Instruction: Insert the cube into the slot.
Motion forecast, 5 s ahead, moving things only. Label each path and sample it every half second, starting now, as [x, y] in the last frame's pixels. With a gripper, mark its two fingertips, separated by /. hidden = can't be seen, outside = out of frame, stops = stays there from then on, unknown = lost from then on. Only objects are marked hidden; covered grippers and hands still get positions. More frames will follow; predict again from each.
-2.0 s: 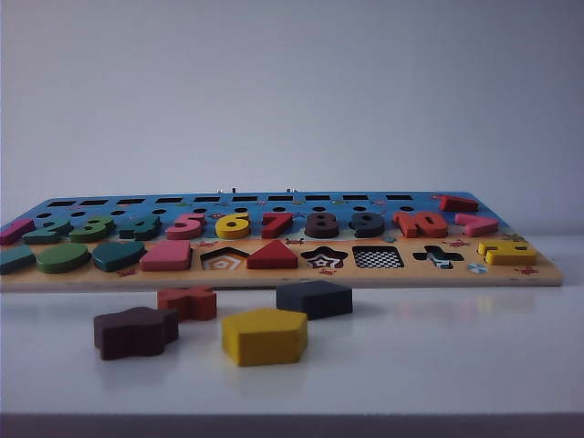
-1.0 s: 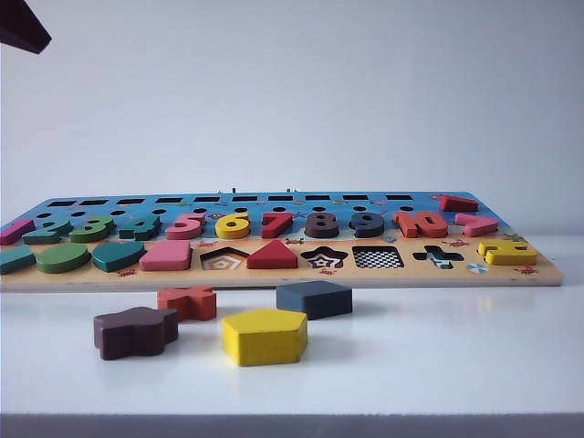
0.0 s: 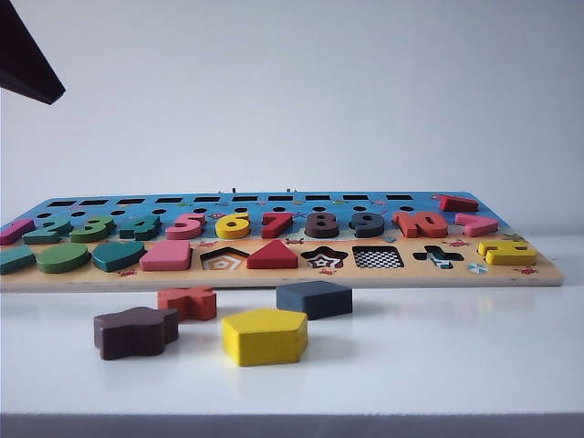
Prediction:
dark blue square block: [315, 299] [315, 299] [315, 299] [315, 299] [315, 299] [315, 299] [315, 299] [317, 260] [319, 174] [333, 108] [371, 99]
robot's left gripper: [60, 106]/[60, 106] [87, 83]/[87, 83] [86, 84]/[86, 84] [83, 88]/[83, 88] [77, 93]/[77, 93] [77, 92]/[77, 92] [99, 69]/[99, 69] stops
robot's right gripper: outside outside outside [328, 107]/[421, 154] [287, 217]/[390, 243] [264, 286]/[355, 285] [271, 306]/[342, 302] [285, 305]/[330, 302] [255, 179]/[297, 188] [317, 111]/[354, 119] [345, 103]/[381, 110]

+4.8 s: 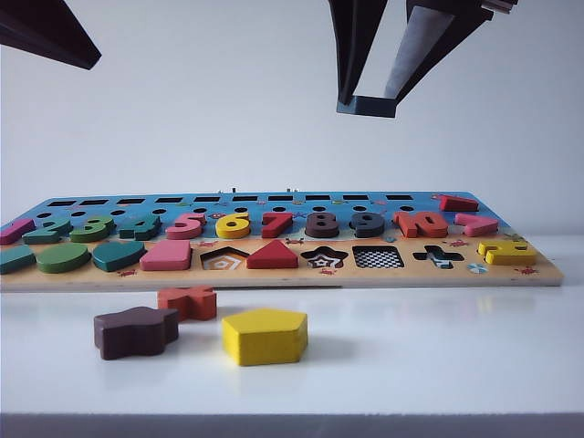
dark blue square block: [367, 106] [377, 87] [421, 90] [463, 124] [441, 171] [413, 201] [389, 224] [381, 232] [378, 231] [376, 231] [376, 239]
robot's left gripper: [100, 68]/[100, 68] [100, 68]/[100, 68] [100, 68]/[100, 68] [100, 68]/[101, 68] [100, 68]/[100, 68] [100, 68]/[100, 68] [100, 68]/[101, 68] [101, 68]/[101, 68] [119, 43]/[119, 43] [128, 29]/[128, 29] [128, 29]/[128, 29]
robot's right gripper: [341, 109]/[378, 116] [345, 94]/[378, 101] [395, 66]/[428, 74] [456, 114]/[493, 126] [410, 140]/[447, 155] [391, 192]/[428, 205] [370, 228]/[407, 240] [360, 231]/[396, 242] [356, 225]/[392, 237] [353, 224]/[389, 236] [353, 237]/[389, 248]

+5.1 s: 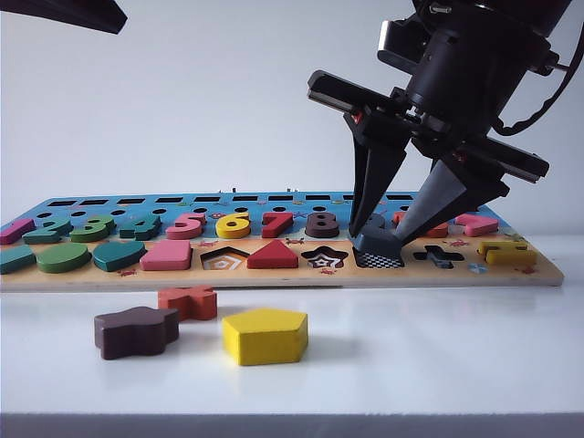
robot's left gripper: [128, 29]/[128, 29] [128, 29]/[128, 29] [128, 29]/[128, 29] [128, 29]/[128, 29] [128, 29]/[128, 29] [128, 29]/[128, 29] [128, 30]/[128, 30] [136, 54]/[136, 54] [150, 56]/[150, 56] [155, 55]/[155, 55] [155, 55]/[155, 55]
robot's right gripper: [353, 236]/[389, 248] [344, 234]/[398, 250] [347, 234]/[401, 250] [343, 194]/[396, 211] [334, 167]/[335, 167] [329, 212]/[330, 212] [336, 232]/[337, 232] [333, 228]/[333, 228] [334, 229]/[334, 229] [335, 240]/[335, 240] [341, 250]/[341, 251]

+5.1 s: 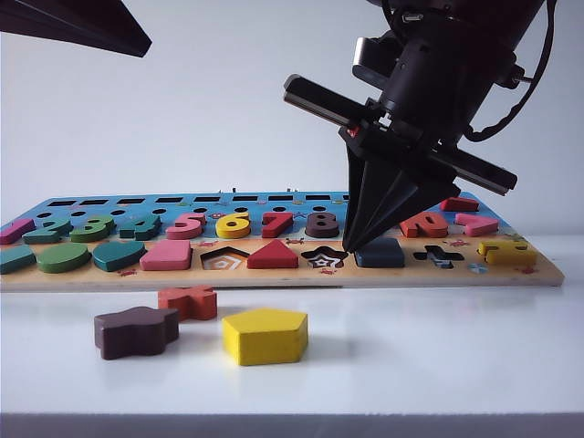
robot's left gripper: [155, 55]/[155, 55] [155, 55]/[155, 55] [153, 51]/[153, 51] [143, 34]/[143, 34] [84, 3]/[84, 3] outside outside outside outside outside outside
robot's right gripper: [344, 251]/[344, 251] [314, 163]/[315, 164] [382, 30]/[403, 47] [524, 68]/[549, 82] outside outside outside outside stops

